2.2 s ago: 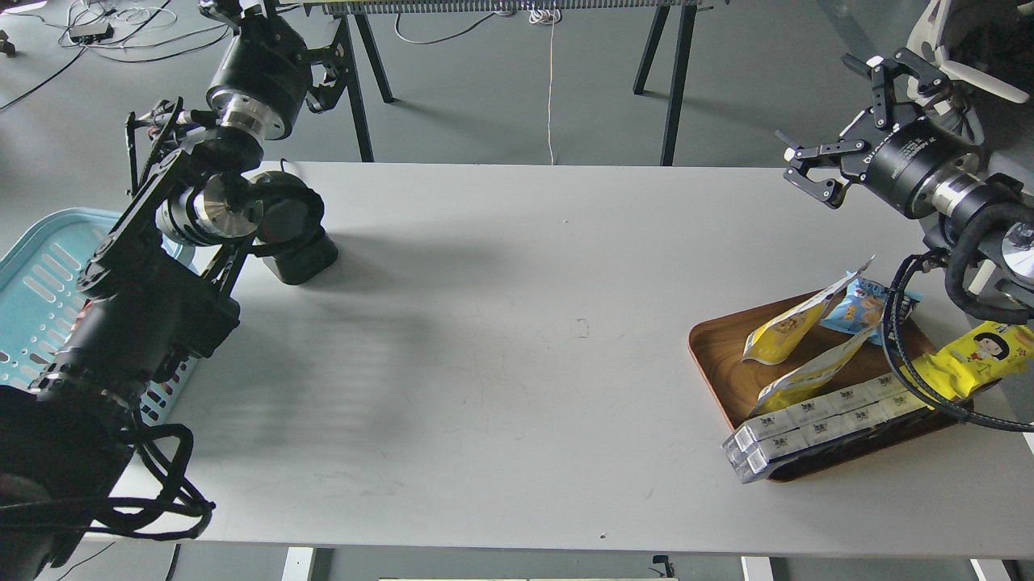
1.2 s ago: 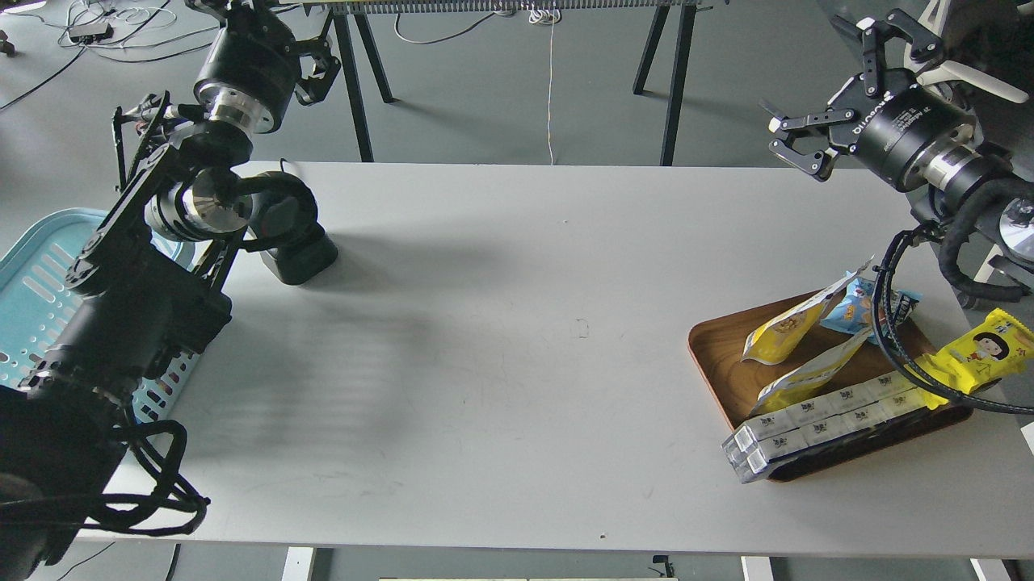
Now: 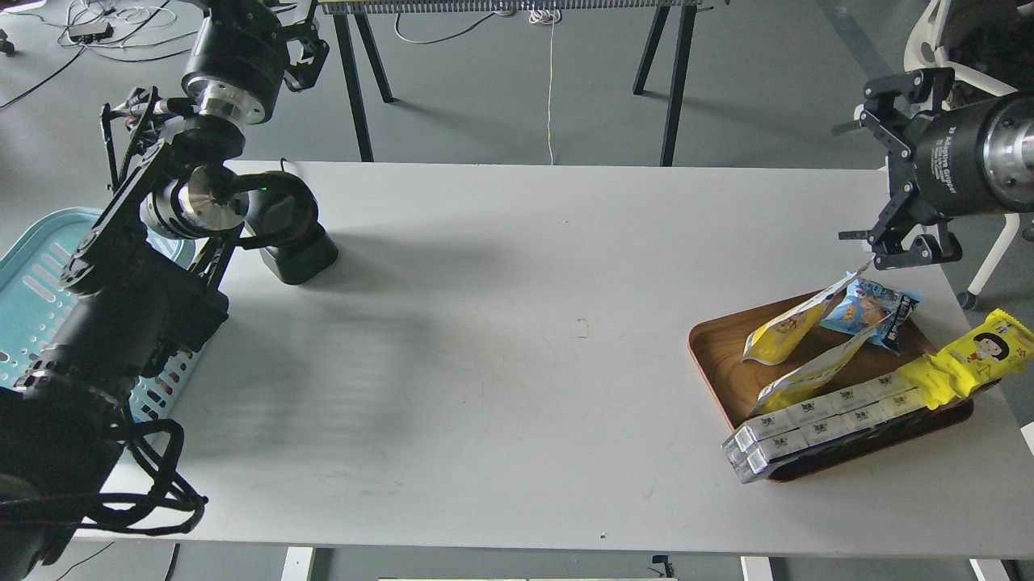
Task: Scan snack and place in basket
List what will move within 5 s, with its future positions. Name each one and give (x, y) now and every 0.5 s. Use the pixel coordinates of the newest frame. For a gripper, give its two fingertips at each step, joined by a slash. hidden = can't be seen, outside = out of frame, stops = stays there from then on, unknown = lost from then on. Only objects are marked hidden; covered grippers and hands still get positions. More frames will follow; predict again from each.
yellow and white snack pouch: (795, 326) (795, 326) (795, 326) (793, 326) (780, 323) (751, 289) (667, 242) (517, 266) (434, 322) (427, 343) (447, 327)
robot's right gripper: (838, 133)/(843, 227) (859, 196)/(877, 280) (852, 218)/(876, 292) (809, 253)/(824, 297) (810, 283)/(810, 283) (789, 254)/(789, 254) (734, 164)/(734, 164) (563, 203)/(563, 203) (452, 283)/(452, 283) (448, 300)/(448, 300) (464, 284)/(470, 301)

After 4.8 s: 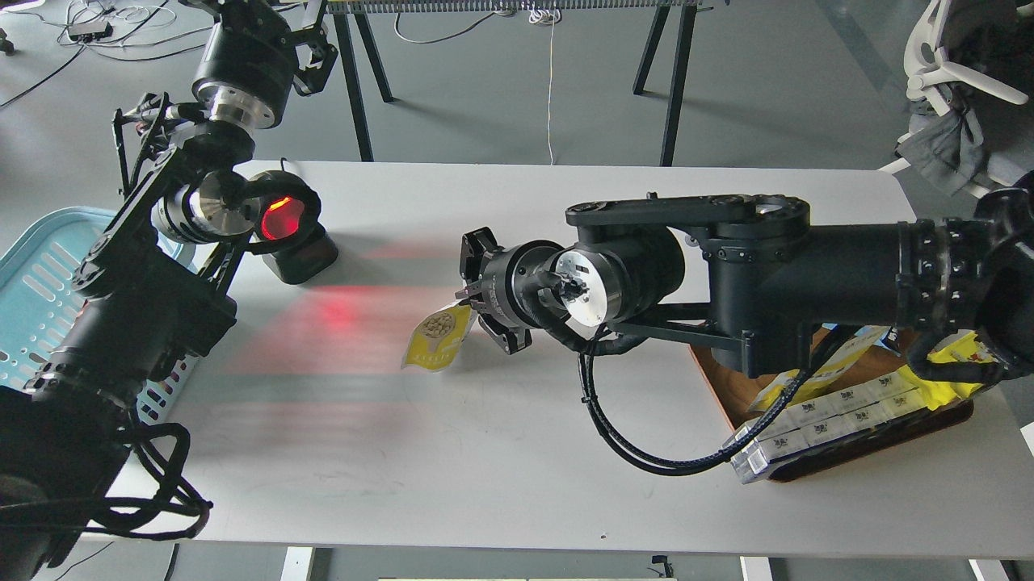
yellow and white snack pouch: (441, 336) (457, 313) (463, 306) (464, 305) (464, 305) (464, 305) (464, 305) (464, 305) (464, 305) (463, 293) (462, 280)
robot's left gripper: outside/(334, 15) outside/(332, 15) outside/(319, 13) outside outside (311, 214)/(257, 149) (444, 269)/(402, 201) (466, 297)/(431, 249) (455, 277)/(454, 276) (442, 268)/(442, 268) (438, 249)/(437, 248)
robot's right gripper: (465, 296)/(465, 296) (465, 246)/(492, 316) (509, 171)/(530, 248) outside/(688, 48) (883, 26)/(805, 83) (885, 42)/(806, 94) (887, 40)/(808, 92) (883, 44)/(805, 96) stops

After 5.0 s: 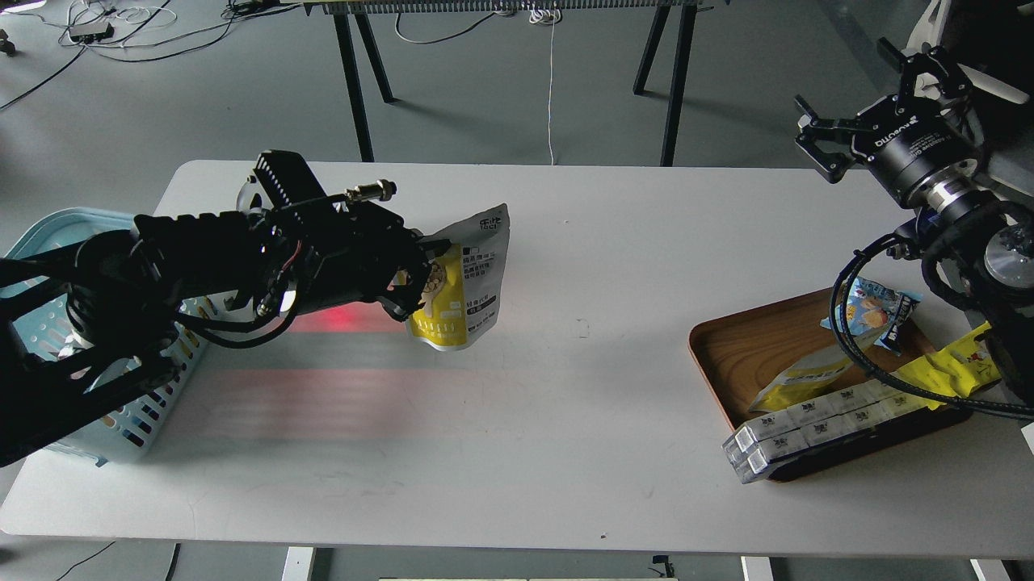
yellow and white snack pouch: (462, 279) (460, 167) (359, 182) (354, 231) (383, 239) (404, 236) (402, 204) (398, 202) (392, 228) stops
robot's left gripper: (437, 246)/(436, 245) (418, 126)/(418, 126) (324, 150)/(323, 150) (318, 208)/(317, 208) (362, 218)/(361, 218) (376, 217)/(375, 217) (374, 185)/(374, 185) (370, 185)/(369, 185) (362, 212)/(361, 212) (365, 210)/(364, 210) (367, 221)/(366, 221)
robot's right gripper: (877, 46)/(800, 99) (876, 47)/(799, 100) (869, 50)/(793, 103) (863, 51)/(788, 105) (860, 51)/(785, 105) (858, 52)/(784, 106) (849, 52)/(776, 106) stops

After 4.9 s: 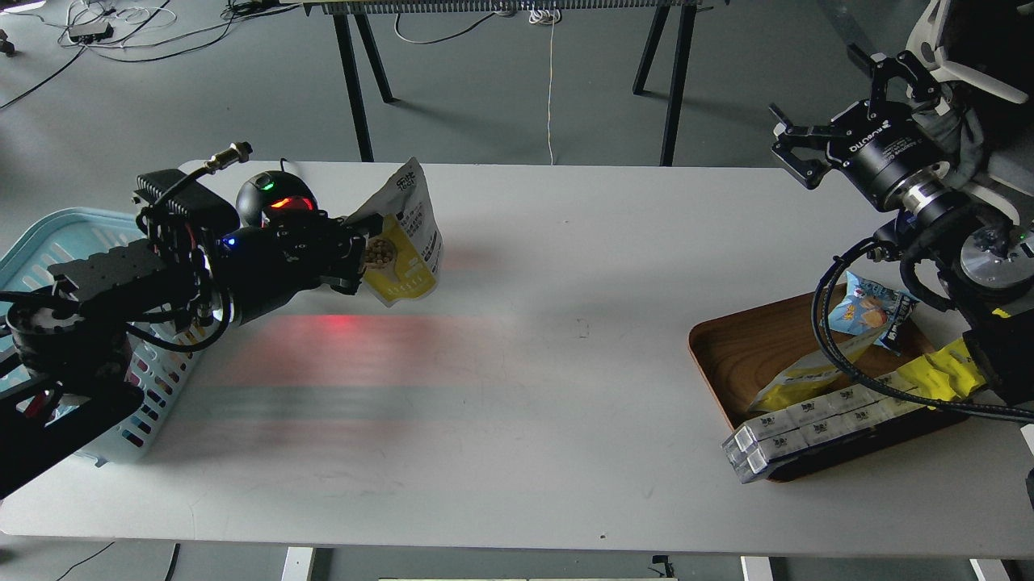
yellow and white snack pouch: (397, 234) (371, 251) (345, 267) (353, 256) (387, 238) (415, 230) (368, 144) (215, 122) (45, 167) (15, 254) (27, 336)
robot's left gripper: (369, 221)/(368, 220) (343, 223)/(342, 223) (321, 246)/(321, 245) (329, 233)/(329, 232) (360, 208)/(359, 207) (394, 205)/(394, 204) (364, 131)/(363, 130) (171, 28)/(169, 27) outside outside outside

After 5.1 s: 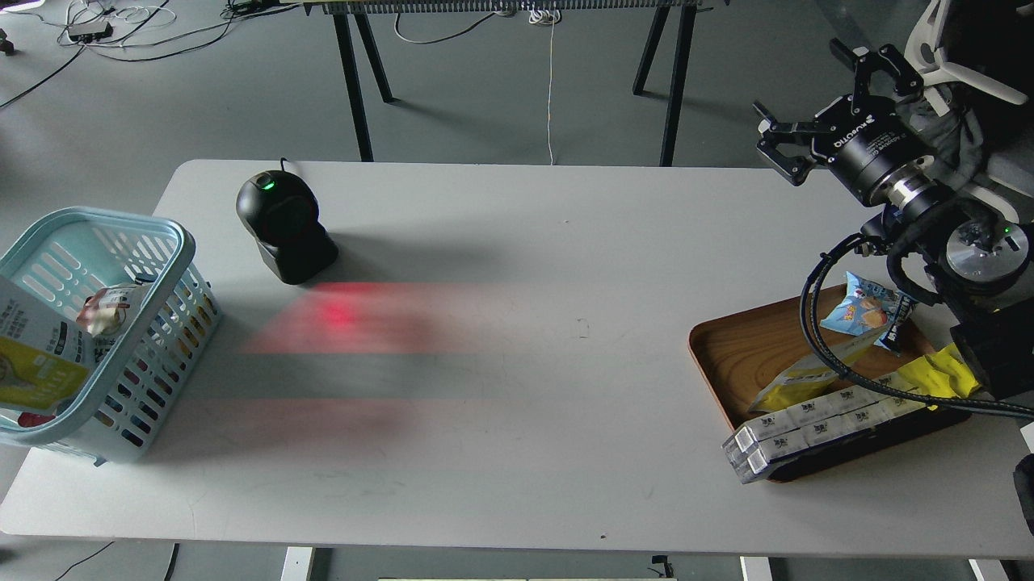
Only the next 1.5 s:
robot's left gripper: outside outside outside outside/(257, 47)
robot's right gripper: (829, 47)/(758, 104) (829, 32)/(756, 91) outside/(740, 61) (855, 56)/(787, 120)

